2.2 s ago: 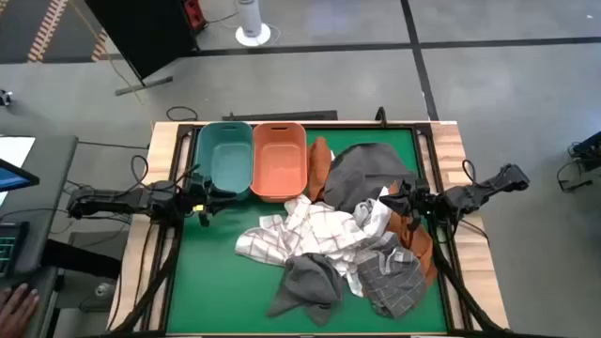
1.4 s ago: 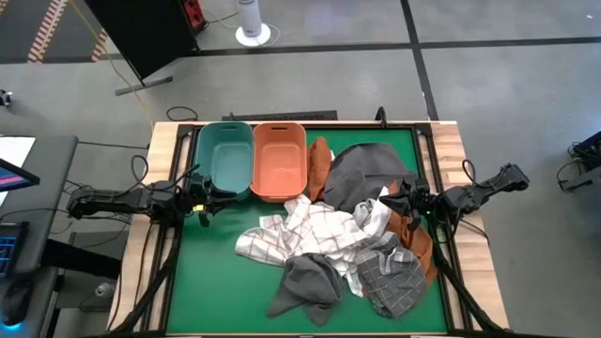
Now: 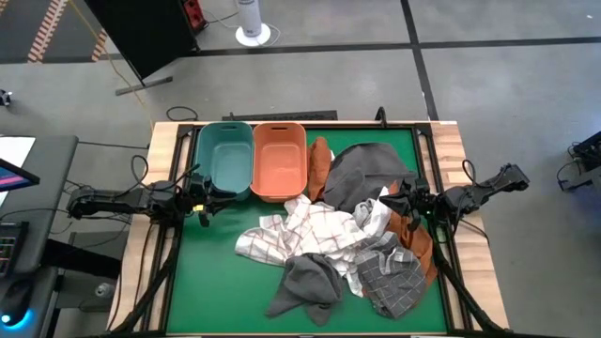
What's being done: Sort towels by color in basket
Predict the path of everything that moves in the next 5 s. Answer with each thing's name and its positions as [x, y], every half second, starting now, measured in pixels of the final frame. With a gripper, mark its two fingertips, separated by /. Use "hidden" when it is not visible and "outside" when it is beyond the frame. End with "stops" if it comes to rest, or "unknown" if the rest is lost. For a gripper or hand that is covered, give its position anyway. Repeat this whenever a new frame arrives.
robot's left gripper: [236, 196]/[236, 200] [236, 196]/[236, 200] [236, 196]/[236, 200] [237, 197]/[236, 197] [236, 197]/[235, 198] [221, 194]/[222, 197] [233, 207]/[234, 211] [274, 216]/[275, 225] [289, 228]/[295, 238] [296, 231]/[302, 242] [307, 232]/[308, 232]
robot's right gripper: [379, 200]/[379, 198] [379, 200]/[379, 199] [379, 200]/[379, 198] [380, 197]/[380, 195] [382, 194]/[382, 192] [390, 176]/[390, 175] [377, 171]/[378, 170] [357, 194]/[358, 192] [356, 207]/[356, 206] [349, 204]/[353, 198] [349, 204]/[353, 199]

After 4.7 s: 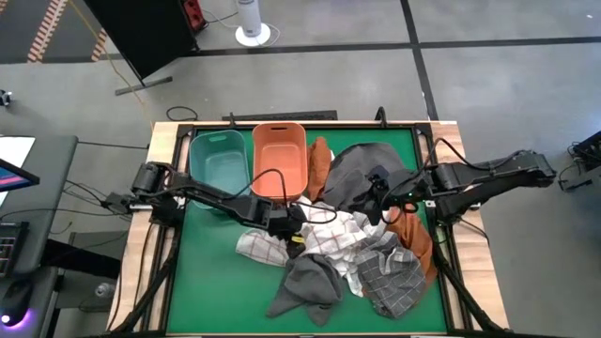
white checked towel: [300, 234] [300, 231] [263, 194] [215, 159] [152, 126] [167, 126] [207, 148] [206, 139] [204, 141] [203, 161] [211, 172]
robot's left gripper: [300, 232]/[305, 242] [303, 225]/[303, 225] [249, 163]/[249, 163] [134, 76]/[134, 76] [41, 50]/[41, 50] [141, 69]/[141, 69] [171, 81]/[171, 81] [153, 68]/[153, 68] [169, 86]/[169, 86] [170, 119]/[170, 119] [188, 115]/[188, 115]
robot's right gripper: [348, 206]/[353, 199] [350, 204]/[353, 199] [351, 195]/[355, 191] [345, 197]/[349, 193] [338, 199]/[342, 195] [337, 196]/[341, 192] [335, 196]/[339, 192] [336, 201]/[340, 197] [335, 198]/[339, 194] stops

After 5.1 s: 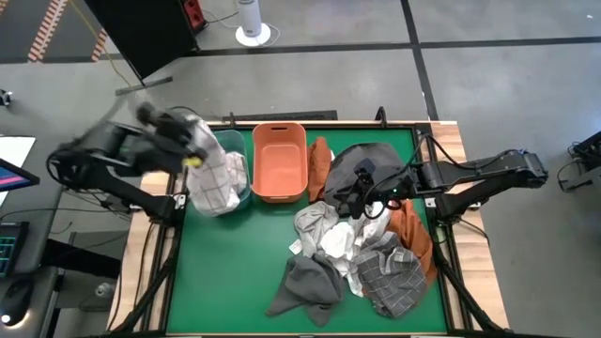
robot's left gripper: [197, 120]/[197, 120] [211, 138]/[211, 138] [204, 105]/[204, 105] [198, 84]/[198, 84] [227, 159]/[227, 159] [226, 183]/[226, 183] [226, 183]/[228, 193] [221, 176]/[227, 188] [260, 144]/[268, 156] [261, 154]/[269, 166] [258, 156]/[265, 168]
robot's right gripper: [333, 197]/[337, 193] [331, 200]/[334, 196] [330, 201]/[333, 196] [330, 202]/[333, 198] [330, 197]/[333, 192] [328, 192]/[330, 187] [327, 173]/[330, 168] [332, 164]/[335, 159] [351, 192]/[354, 184] [352, 184]/[356, 171] [346, 183]/[348, 179]

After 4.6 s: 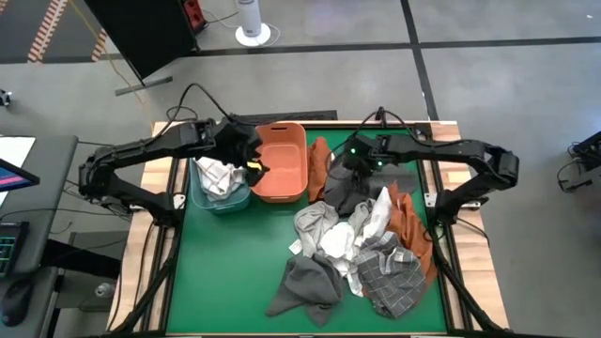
dark grey towel: [364, 177] [354, 169] [344, 161] [336, 153] [336, 145] [329, 135] [283, 113] [282, 130] [281, 147] [280, 164] [280, 170]
robot's left gripper: [261, 157]/[268, 169] [257, 155]/[264, 167] [287, 138]/[294, 150] [323, 134]/[329, 152] [333, 126]/[339, 144] [330, 122]/[330, 123] [276, 93]/[277, 94] [287, 108]/[288, 109] [275, 145]/[276, 145] [280, 152]/[281, 152] [284, 168]/[285, 170]
robot's right gripper: [350, 183]/[353, 171] [346, 179]/[347, 179] [344, 145]/[344, 144] [334, 132]/[334, 132] [328, 117]/[328, 116] [322, 126]/[324, 120] [354, 129]/[359, 117] [348, 134]/[354, 122] [354, 134]/[361, 122] [344, 138]/[352, 127] [346, 149]/[352, 137]

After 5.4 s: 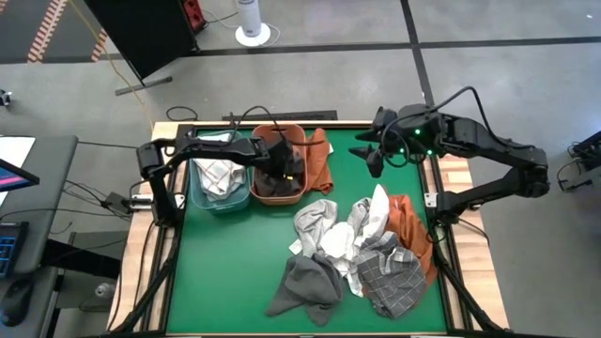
small rust orange towel: [318, 163] [318, 163] [318, 163] [318, 163] [318, 163] [319, 163] [321, 163] [306, 144] [291, 138] [287, 138] [266, 145]
robot's left gripper: [283, 173]/[286, 179] [278, 159]/[283, 176] [266, 141]/[276, 157] [259, 121]/[272, 137] [246, 115]/[260, 132] [229, 106]/[245, 122] [228, 105]/[244, 121] [267, 114]/[277, 131] [286, 129]/[294, 145] [286, 140]/[289, 145] [264, 141]/[264, 141]
robot's right gripper: [348, 151]/[355, 139] [339, 168]/[344, 155] [327, 186]/[331, 174] [318, 191]/[322, 179] [317, 175]/[319, 166] [321, 179]/[323, 171] [328, 175]/[328, 175] [327, 136]/[327, 136] [301, 130]/[301, 130] [297, 138]/[297, 135] [300, 153]/[303, 142]

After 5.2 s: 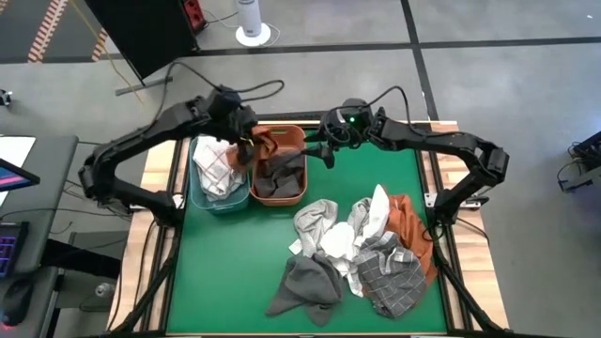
small rust orange towel: [253, 149] [258, 152] [263, 154] [267, 156] [269, 155] [271, 155] [269, 154] [272, 156] [274, 159] stops
robot's left gripper: [263, 143]/[263, 143] [285, 153]/[285, 153] [284, 164]/[284, 164] [286, 148]/[289, 157] [269, 154]/[269, 166] [259, 162]/[258, 173] [265, 160]/[265, 160] [290, 143]/[290, 143] [285, 166]/[286, 167] [285, 161]/[289, 170] [284, 149]/[292, 161]
robot's right gripper: [301, 151]/[304, 140] [309, 149]/[313, 140] [310, 153]/[315, 142] [312, 152]/[316, 141] [311, 154]/[315, 143] [311, 154]/[316, 142] [313, 151]/[317, 140] [328, 137]/[333, 127] [337, 144]/[343, 132] [349, 170]/[353, 157] [366, 198]/[369, 184]

